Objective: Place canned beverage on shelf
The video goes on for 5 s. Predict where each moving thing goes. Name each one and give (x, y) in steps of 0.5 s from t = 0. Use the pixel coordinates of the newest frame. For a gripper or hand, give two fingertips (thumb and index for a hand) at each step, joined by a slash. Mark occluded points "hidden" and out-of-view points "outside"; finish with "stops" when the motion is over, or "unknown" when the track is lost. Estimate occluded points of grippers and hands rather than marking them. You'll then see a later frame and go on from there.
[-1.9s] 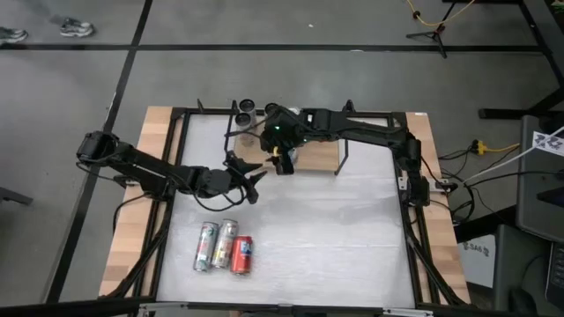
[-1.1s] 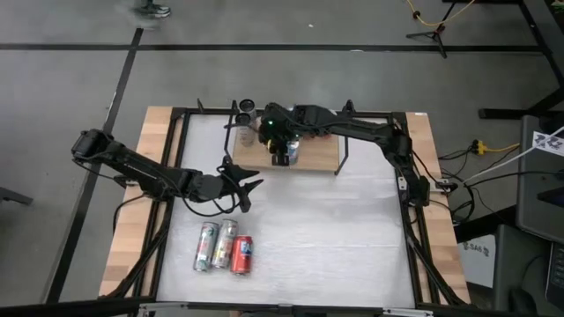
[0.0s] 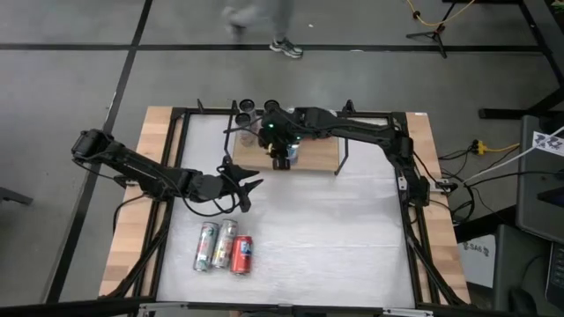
human hand: outside (357, 22)/(351, 27) (430, 54)/(421, 57) (508, 95)/(497, 95) outside outside outside outside outside outside outside
robot's left gripper: (260, 173)/(263, 180) (265, 184)/(265, 192) (265, 188)/(265, 197) (266, 180)/(266, 195) (266, 177)/(267, 193) (266, 177)/(267, 195) (262, 183)/(258, 205) (226, 206)/(231, 215) (195, 211)/(212, 221) (197, 226)/(215, 239) (197, 228)/(215, 242)
robot's right gripper: (267, 153)/(266, 145) (282, 159)/(281, 149) (310, 185)/(308, 175) (312, 192)/(311, 182) (310, 192)/(310, 182) (310, 192)/(310, 182) (308, 192)/(308, 182) stops

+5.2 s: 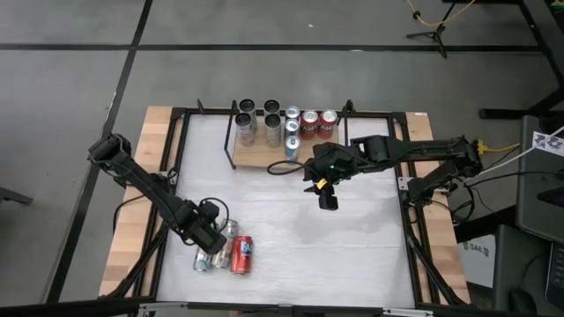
tall silver can with green and pink label: (205, 247) (205, 247) (205, 247) (205, 247) (205, 247) (206, 242) (207, 238) (208, 235) stops
robot's left gripper: (197, 229)/(215, 242) (188, 241)/(208, 251) (191, 254)/(212, 262) (194, 255)/(211, 261) (195, 255)/(209, 260) (198, 253)/(212, 258) (196, 244)/(209, 249) stops

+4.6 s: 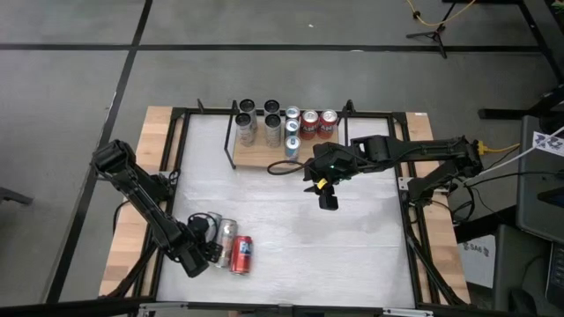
tall silver can with green and pink label: (208, 235) (208, 232) (207, 232) (208, 229) (212, 220) (216, 211) (227, 187) (238, 163) (244, 148) stops
tall silver can with yellow band: (225, 243) (227, 244) (227, 244) (227, 244) (227, 244) (227, 244) (234, 246) (241, 249) stops
red soda can: (241, 254) (245, 254) (244, 254) (243, 254) (244, 254) (244, 254) (252, 256) (260, 257) (265, 258) stops
robot's left gripper: (197, 244)/(211, 249) (195, 241)/(213, 247) (198, 232)/(215, 239) (201, 227)/(218, 235) (205, 226)/(216, 232) (215, 204)/(227, 208) (226, 176)/(238, 179) (240, 158)/(253, 162) (243, 145)/(256, 148) stops

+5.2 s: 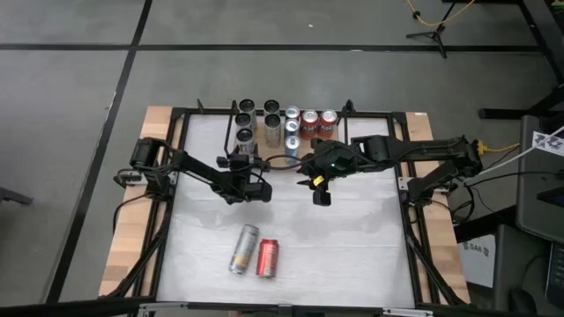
tall silver can with yellow band: (244, 249) (240, 247) (234, 246) (226, 243) (218, 240) (207, 237) (196, 233) (188, 230) (182, 228) stops
robot's left gripper: (242, 142)/(255, 144) (243, 143)/(256, 145) (244, 146)/(258, 148) (244, 146)/(257, 148) (243, 146)/(260, 149) (243, 146)/(260, 150) (242, 145)/(260, 149) (240, 141)/(258, 146) (239, 138)/(257, 142) (238, 135)/(256, 140) (235, 132)/(253, 136)

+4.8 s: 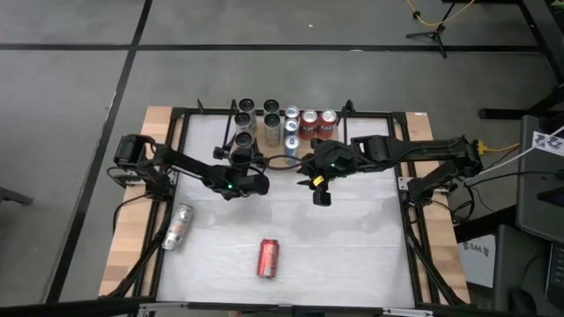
robot's left gripper: (236, 133)/(254, 138) (236, 131)/(254, 135) (237, 130)/(255, 135) (237, 130)/(255, 135) (238, 129)/(255, 135) (239, 130)/(257, 135) (240, 129)/(258, 134) (239, 129)/(258, 134) (243, 127)/(260, 134) stops

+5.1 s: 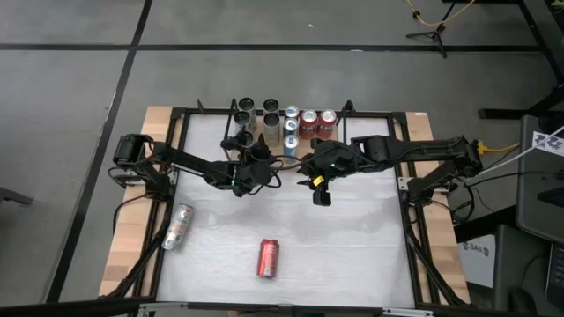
robot's left gripper: (245, 125)/(261, 133) (252, 133)/(269, 142) (257, 155)/(274, 167) (264, 166)/(277, 181) (253, 153)/(267, 166) (252, 150)/(266, 162) (259, 155)/(270, 171) (253, 182)/(258, 201) (204, 199)/(216, 211) (177, 218)/(193, 228) (173, 223)/(190, 233)

